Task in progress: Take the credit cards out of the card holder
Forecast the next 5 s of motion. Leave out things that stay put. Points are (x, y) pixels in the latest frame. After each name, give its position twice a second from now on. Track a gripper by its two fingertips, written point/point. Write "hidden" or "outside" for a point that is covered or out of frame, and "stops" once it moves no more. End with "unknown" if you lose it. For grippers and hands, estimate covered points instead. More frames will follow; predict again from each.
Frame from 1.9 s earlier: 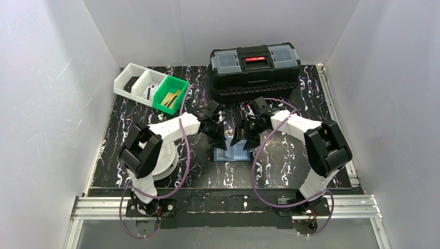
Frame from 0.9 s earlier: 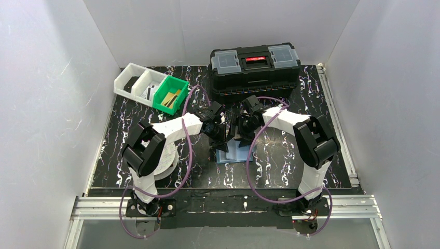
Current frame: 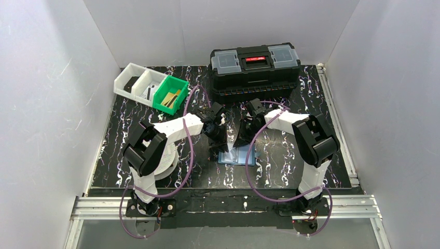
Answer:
robot's left gripper: (225, 151)/(228, 151) (225, 149)/(226, 149) (230, 152)/(231, 152) (240, 154)/(241, 154) (251, 155)/(252, 155) (251, 144)/(252, 144) (232, 131)/(232, 131) (223, 149)/(224, 149) (228, 153)/(228, 153) (229, 152)/(230, 152) (231, 150)/(231, 150)
robot's right gripper: (234, 147)/(234, 147) (235, 148)/(235, 148) (235, 146)/(237, 147) (243, 135)/(256, 141) (253, 145)/(264, 151) (254, 145)/(261, 148) (238, 148)/(243, 151) (236, 152)/(240, 154) (235, 149)/(239, 151) (236, 145)/(239, 148) (238, 149)/(239, 151)

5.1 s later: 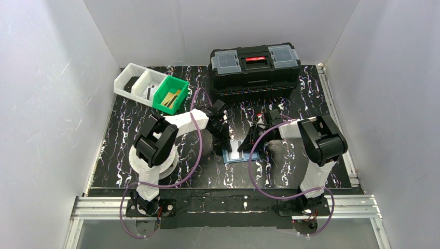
white card with black stripe: (235, 150) (235, 150) (236, 149) (236, 149) (239, 149) (239, 149) (244, 149) (248, 146) (247, 141) (244, 132) (241, 126)
robot's left gripper: (231, 150)/(231, 150) (231, 150)/(231, 150) (231, 150)/(231, 150) (231, 150)/(231, 150) (231, 150)/(231, 150) (231, 150)/(231, 150) (231, 150)/(231, 150) (230, 150)/(231, 149) (225, 134)/(234, 131) (232, 131)/(239, 126) (238, 129)/(242, 124)
robot's right gripper: (238, 149)/(239, 151) (239, 148)/(241, 151) (241, 148)/(242, 149) (242, 149)/(242, 149) (244, 147)/(246, 150) (242, 148)/(242, 149) (250, 147)/(250, 147) (253, 144)/(253, 144) (251, 136)/(251, 136) (247, 126)/(247, 126) (245, 123)/(245, 123)

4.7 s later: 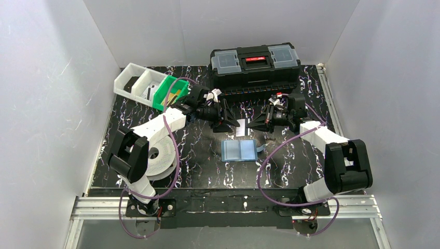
white card with black stripe: (242, 128) (240, 125) (239, 126) (214, 112) (175, 89) hidden hidden hidden hidden (148, 93) (148, 93)
robot's left gripper: (233, 130)/(239, 125) (238, 128)/(242, 124) (240, 126)/(240, 126) (212, 111)/(212, 111) (162, 78)/(163, 78) (150, 83)/(150, 82) (145, 82)/(147, 79) (140, 85)/(151, 73) (157, 97)/(171, 85) (187, 127)/(203, 120) (190, 138)/(207, 131)
robot's right gripper: (247, 125)/(247, 125) (244, 123)/(244, 123) (242, 119)/(247, 132) (245, 122)/(253, 133) (246, 125)/(255, 136) (248, 128)/(259, 137) (249, 128)/(260, 138) (250, 130)/(262, 139) (239, 135)/(255, 140) (233, 144)/(246, 146) (230, 150)/(241, 150)

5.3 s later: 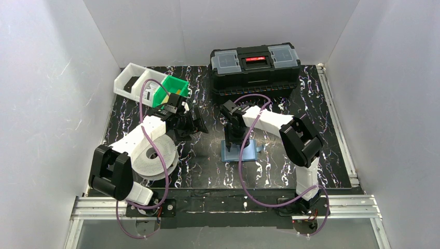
robot's left gripper: (192, 138)/(208, 132) (197, 142)/(212, 136) (215, 146)/(224, 143) (224, 150)/(231, 148) (225, 152)/(231, 150) (229, 153)/(233, 151) (230, 152)/(230, 152) (233, 150)/(233, 150) (239, 149)/(239, 149) (242, 149)/(243, 149) (243, 149)/(245, 148)
robot's right gripper: (230, 150)/(241, 149) (235, 151)/(236, 151) (236, 151)/(236, 151) (235, 152)/(235, 152) (235, 152)/(235, 152) (235, 152)/(235, 152) (235, 149)/(237, 150) (238, 137)/(245, 139) (250, 140)/(257, 142) (258, 147)/(264, 149) (262, 152)/(263, 153)

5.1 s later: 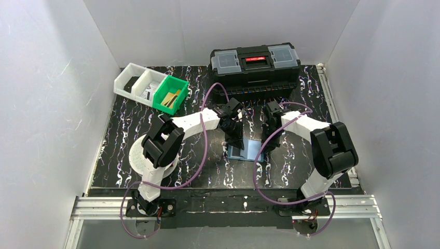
robot's left gripper: (243, 149)/(244, 149) (246, 150)/(250, 149) (246, 150)/(256, 148) (246, 149)/(259, 147) (230, 137)/(243, 135) (226, 141)/(232, 140) (227, 145)/(230, 145) (227, 147)/(228, 147) stops
robot's right gripper: (262, 152)/(263, 152) (259, 152)/(259, 153) (260, 151)/(261, 151) (263, 141)/(268, 142) (253, 140)/(260, 142) (242, 143)/(247, 145) (240, 145)/(245, 148) (237, 145)/(242, 148) (235, 145)/(240, 148) stops

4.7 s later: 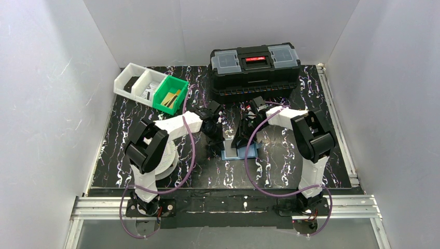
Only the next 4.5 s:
black card: (231, 149) (232, 149) (234, 148) (235, 148) (236, 148) (236, 148) (237, 148) (237, 148) (242, 146) (248, 145)
robot's right gripper: (232, 144)/(237, 147) (233, 144)/(238, 147) (233, 145)/(238, 147) (237, 144)/(242, 147) (237, 144)/(240, 147) (240, 147)/(240, 147) (243, 147)/(243, 147) (241, 145)/(244, 148) (241, 147)/(241, 147) (250, 144)/(250, 144)

